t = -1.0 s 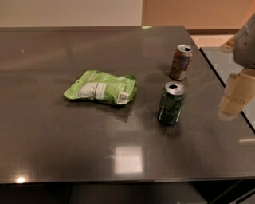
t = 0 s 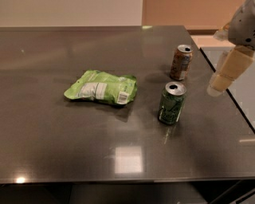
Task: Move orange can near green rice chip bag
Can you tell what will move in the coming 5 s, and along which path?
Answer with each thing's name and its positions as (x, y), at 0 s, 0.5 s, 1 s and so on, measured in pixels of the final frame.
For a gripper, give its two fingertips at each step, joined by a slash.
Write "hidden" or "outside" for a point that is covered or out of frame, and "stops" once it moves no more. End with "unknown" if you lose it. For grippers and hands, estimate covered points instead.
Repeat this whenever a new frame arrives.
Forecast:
orange can: (181, 63) (181, 63) (181, 63) (181, 63) (181, 63) (181, 62) (181, 62) (177, 61) (167, 58) (154, 59) (146, 63)
robot gripper: (212, 92)/(215, 37) (196, 77)/(204, 38) (179, 63)/(194, 39) (173, 62)/(185, 43) (173, 65)/(183, 49) (174, 64)/(182, 51) (174, 64)/(180, 53) (171, 62)/(176, 54) (162, 60)/(166, 51) (149, 62)/(153, 52) (141, 66)/(145, 56)

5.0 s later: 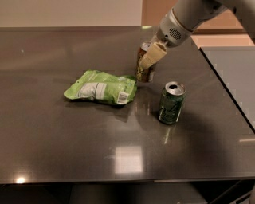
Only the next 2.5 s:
orange can: (146, 63) (142, 70) (140, 72) (139, 74) stops
robot gripper: (141, 66)/(145, 56) (135, 74)/(140, 63) (133, 77)/(138, 66) (132, 79)/(137, 67) (131, 80)/(135, 68) (132, 82)/(134, 64)

